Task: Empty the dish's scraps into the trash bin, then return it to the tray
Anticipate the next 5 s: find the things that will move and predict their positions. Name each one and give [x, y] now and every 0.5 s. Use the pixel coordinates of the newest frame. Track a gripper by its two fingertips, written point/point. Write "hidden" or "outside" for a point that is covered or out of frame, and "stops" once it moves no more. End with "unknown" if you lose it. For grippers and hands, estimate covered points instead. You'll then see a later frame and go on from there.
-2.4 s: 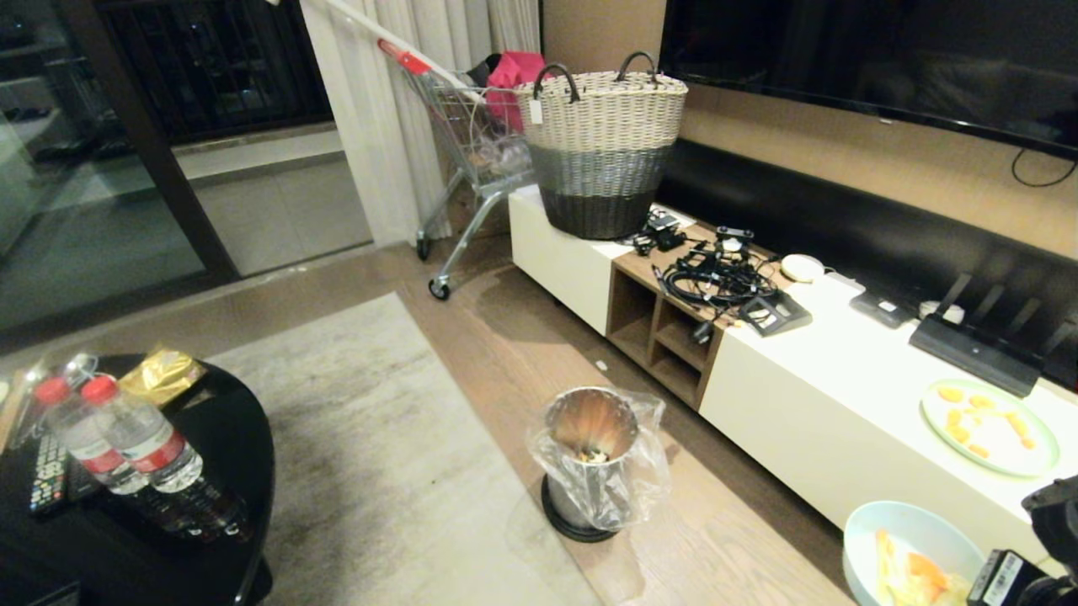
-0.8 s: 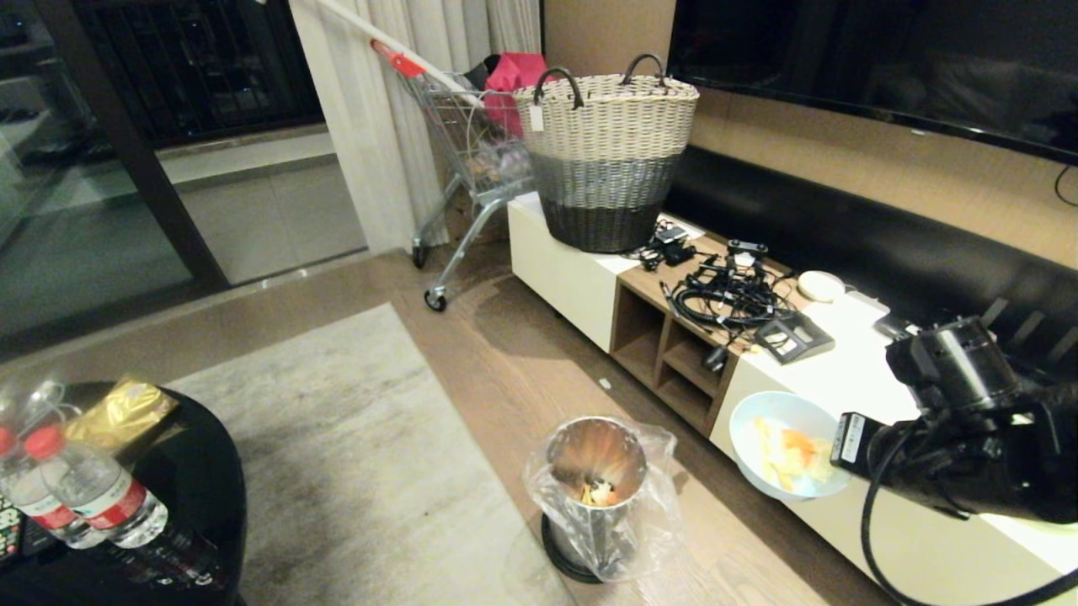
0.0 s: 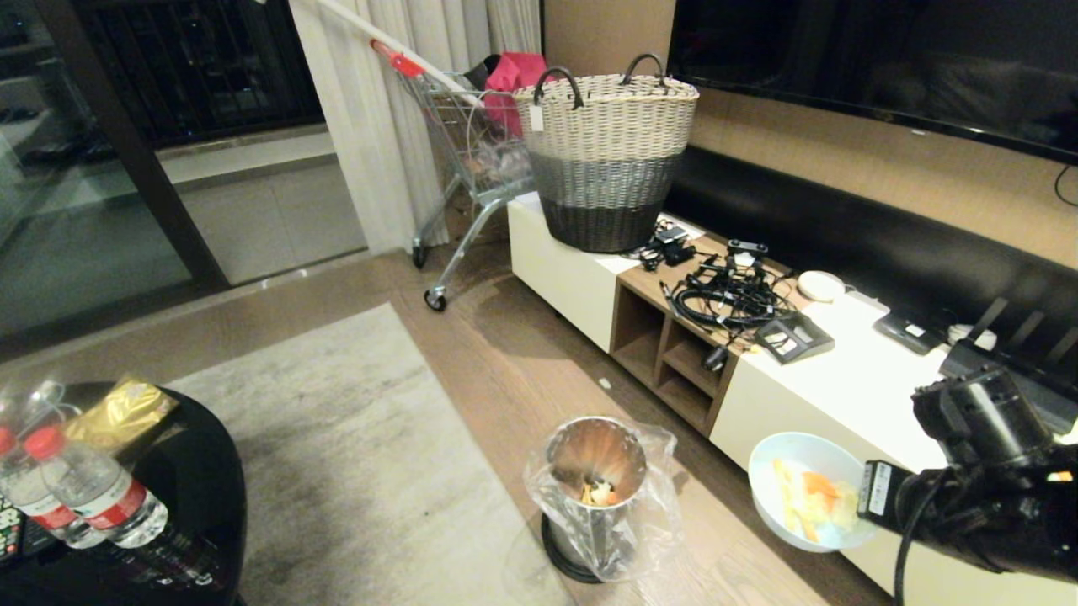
light blue bowl: [814, 492] [839, 504] [844, 502] [851, 511] [854, 509] [861, 513] [850, 496] [797, 423] [727, 367] [684, 343] [658, 326]
yellow and orange food scraps: [815, 500] [839, 514] [846, 512] [853, 521] [856, 519] [862, 521] [851, 503] [798, 429] [729, 375] [686, 350] [659, 328]
robot's right gripper: [865, 502]/[867, 503] [892, 520]/[895, 521] [898, 516]/[901, 517] [907, 526]/[911, 527] [908, 524]/[911, 525] [916, 530]/[919, 531] [915, 525]/[918, 526] [850, 431]/[853, 432] [769, 378]/[771, 379] [725, 346]/[727, 347] [699, 326]/[701, 326]

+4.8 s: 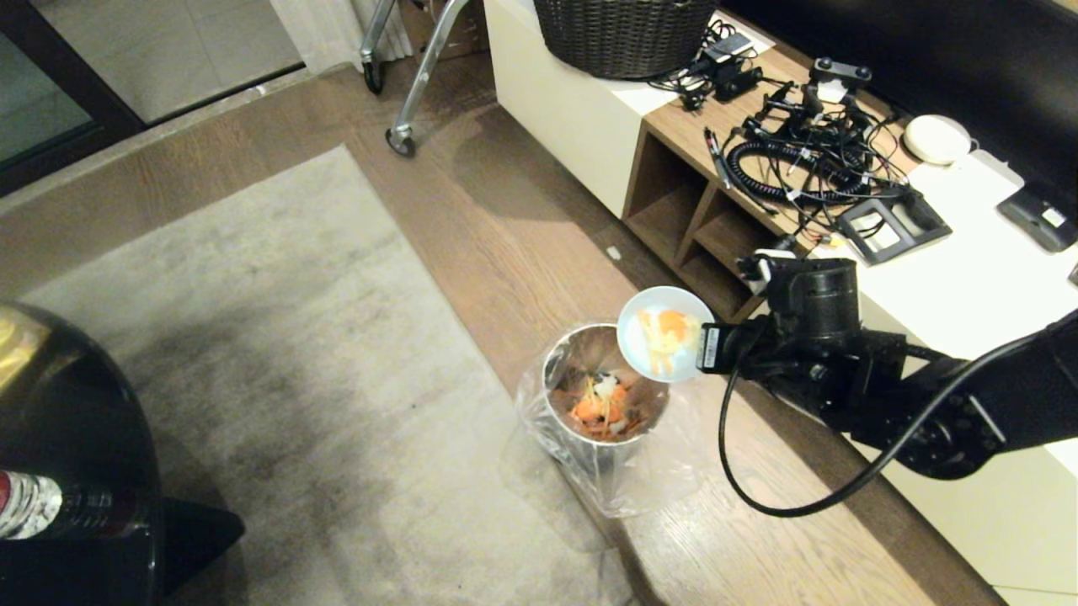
light blue bowl: [667, 333] [644, 314] [626, 307] [610, 305] [601, 289] [595, 269] [597, 282] [600, 306] [603, 306] [606, 295] [608, 284]
yellow and orange food scraps: [669, 338] [645, 313] [624, 302] [605, 297] [598, 282] [593, 264] [594, 277] [598, 301] [602, 302] [606, 293] [610, 284]
robot's right gripper: [709, 333]/[711, 333] [686, 308]/[688, 308] [655, 277]/[657, 276] [643, 275]/[645, 274] [637, 274]/[639, 273] [631, 253]/[633, 252] [635, 253]/[637, 252] [632, 281]/[633, 279] [630, 284]/[632, 282] [633, 285]/[634, 283] [633, 255]/[635, 254]

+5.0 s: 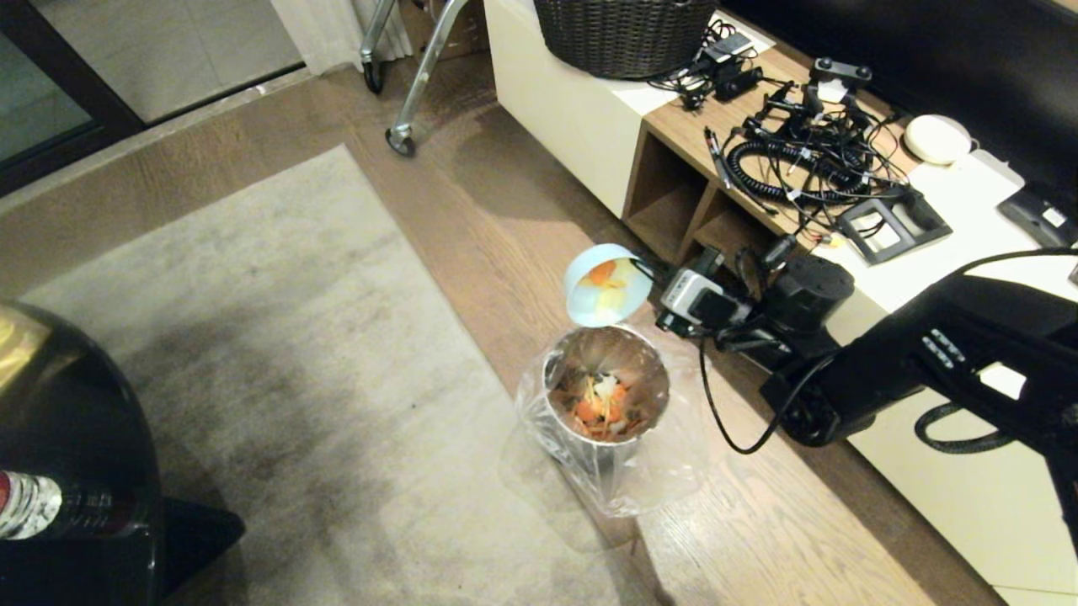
light blue bowl: [608, 284] [613, 279] [619, 279] [625, 301] [622, 281] [607, 271] [610, 251] [612, 230] [612, 230] [617, 223] [623, 204]
yellow and orange food scraps: [610, 284] [610, 283] [617, 284] [622, 305] [620, 286] [607, 276] [611, 258] [610, 239] [608, 242] [615, 238] [621, 226]
robot's right gripper: [633, 255]/[635, 254] [639, 250]/[640, 248] [644, 245]/[645, 243] [646, 274]/[647, 272] [644, 241]/[645, 239] [627, 250]/[627, 248] [632, 234]/[633, 232] [639, 191]/[641, 189] [638, 206]/[640, 203] [647, 190]/[649, 187] [653, 196]/[654, 193]

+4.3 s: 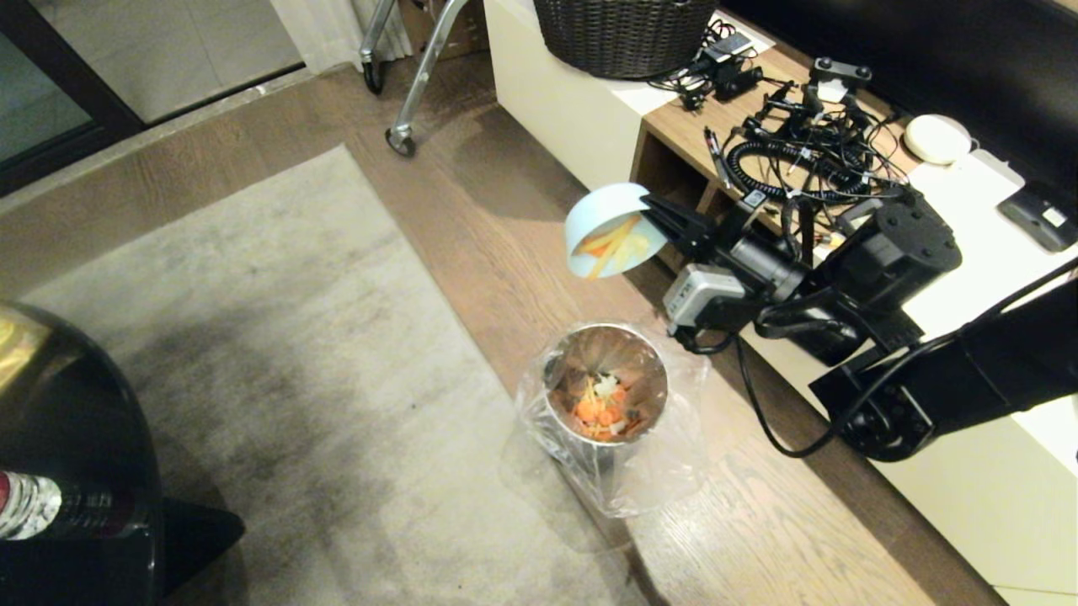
light blue bowl: [615, 229] [621, 210] [627, 192] [621, 205] [603, 239] [603, 227] [612, 208] [617, 160] [616, 112] [615, 81] [617, 54]
yellow and orange food scraps: [613, 242] [619, 230] [625, 217] [622, 230] [610, 270] [603, 358] [600, 402] stops
robot's right gripper: [643, 198]/[644, 195] [652, 187]/[654, 185] [659, 161]/[660, 159] [659, 162]/[661, 159] [635, 210]/[637, 207] [639, 179]/[640, 176] [654, 177]/[656, 174] [662, 120]/[665, 116] [664, 78]/[667, 74] [679, 44]/[683, 40] outside

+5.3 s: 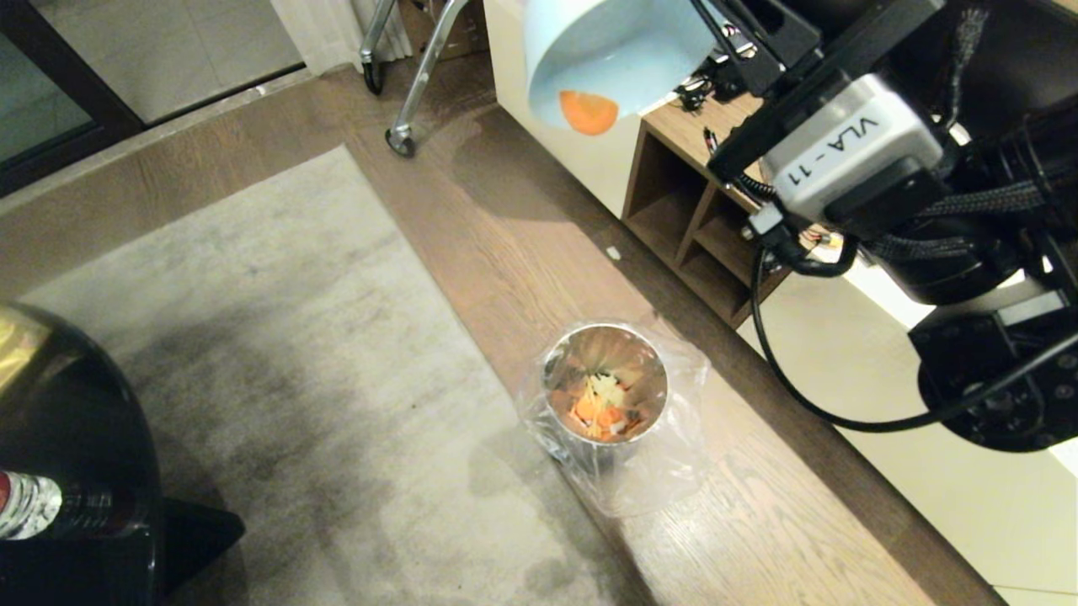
light blue bowl: [620, 44] [616, 67] [613, 109] [655, 222] [697, 335] [746, 438] [821, 496] [896, 554] [954, 604] [992, 604] [1019, 604]
robot's right gripper: outside outside [672, 58]/[676, 53] [693, 174]/[696, 171] [715, 317]/[717, 315] [781, 406]/[784, 405] [816, 463]/[819, 462] [954, 540]/[957, 540] outside outside outside

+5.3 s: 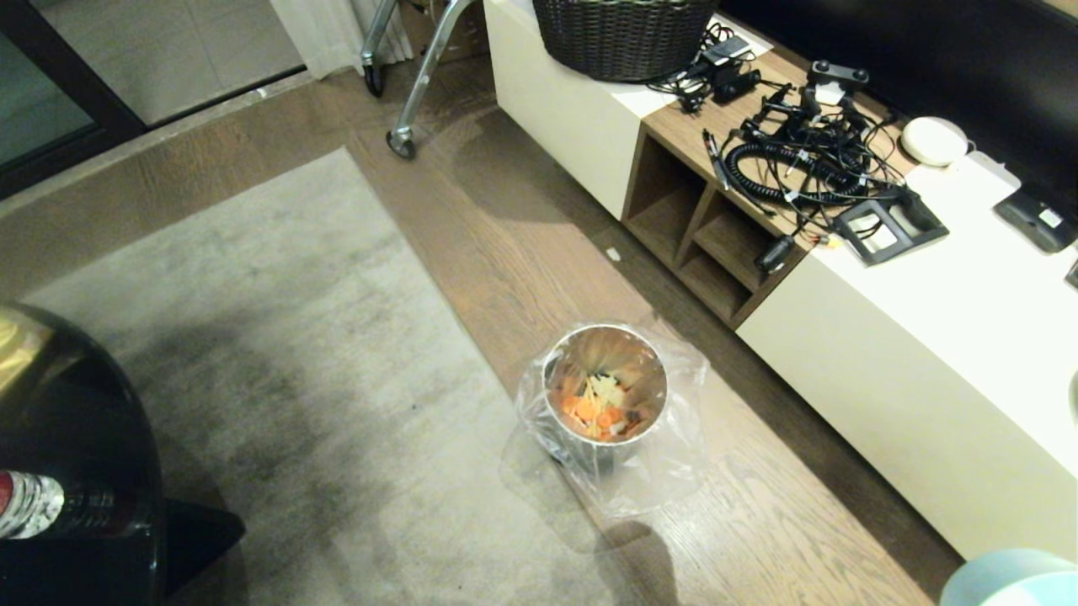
yellow and orange food scraps: [600, 402] [600, 402] [600, 402] [600, 402] [600, 402] [600, 402] [600, 402] [600, 402] [600, 402] [598, 415] [596, 435]

